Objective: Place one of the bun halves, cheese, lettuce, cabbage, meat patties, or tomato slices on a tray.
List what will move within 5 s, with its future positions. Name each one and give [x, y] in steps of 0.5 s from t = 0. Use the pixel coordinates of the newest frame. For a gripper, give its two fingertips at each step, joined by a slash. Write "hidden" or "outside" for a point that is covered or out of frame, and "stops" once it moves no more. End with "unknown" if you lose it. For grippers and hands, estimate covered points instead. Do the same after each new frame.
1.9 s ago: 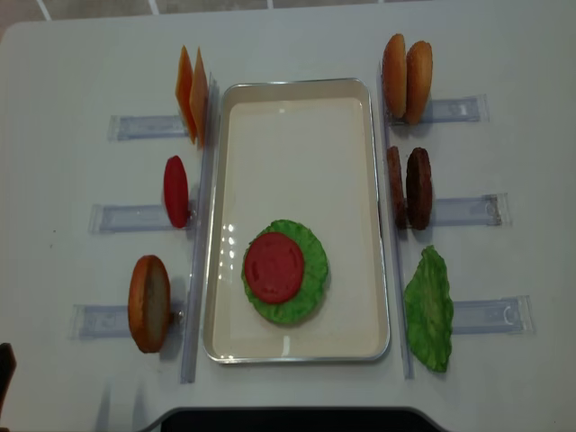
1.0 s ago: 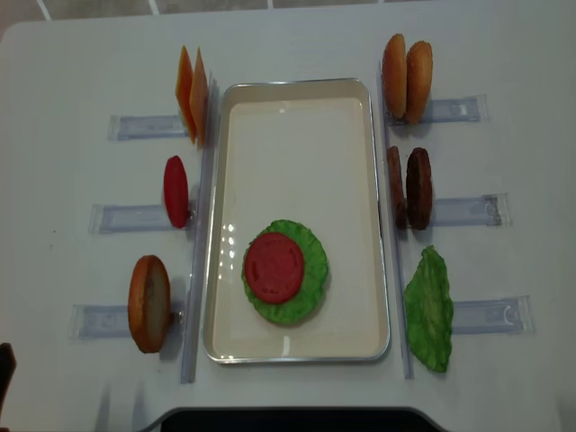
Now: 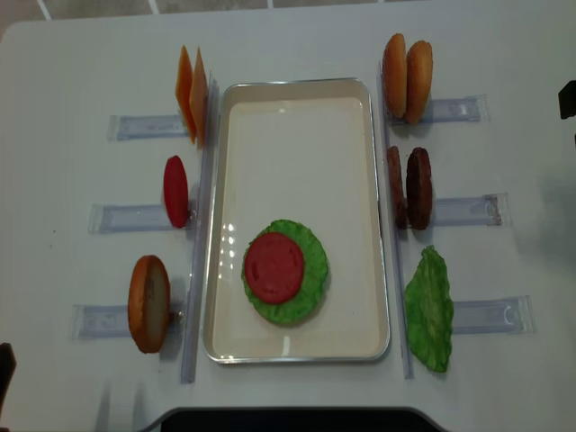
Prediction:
brown meat patty: [397, 187] [397, 187] [397, 187] [397, 187] [397, 187] [397, 187] [402, 188] [405, 188] [390, 199] [369, 214] [298, 242]
right gripper: outside [430, 182]/[450, 183] [383, 177]/[417, 176] [356, 172]/[401, 170] [372, 177]/[416, 174] [374, 189]/[414, 188] [390, 189]/[412, 187] [397, 187]/[410, 184] [384, 193]/[398, 190] [366, 203]/[381, 199] [300, 230]/[310, 232]

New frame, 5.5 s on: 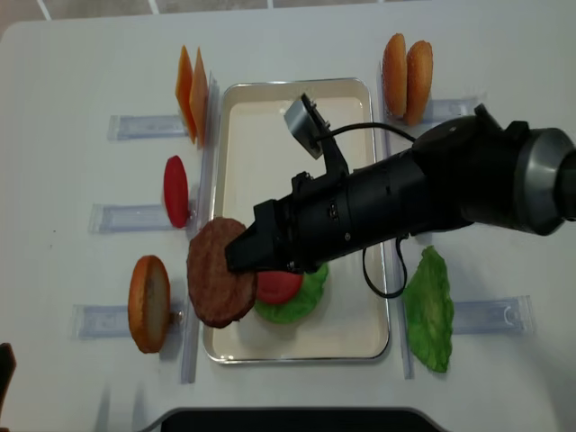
brown meat patty: [222, 272] [237, 264] [253, 256] [263, 253] [268, 256] [272, 259] [275, 261] stops
right gripper: [229, 258]/[234, 266] [243, 251]/[248, 259] [257, 244]/[263, 252] [267, 242]/[272, 250] [271, 244]/[276, 252] [274, 247]/[279, 255] [280, 238]/[289, 246] [285, 229]/[299, 237] outside outside outside

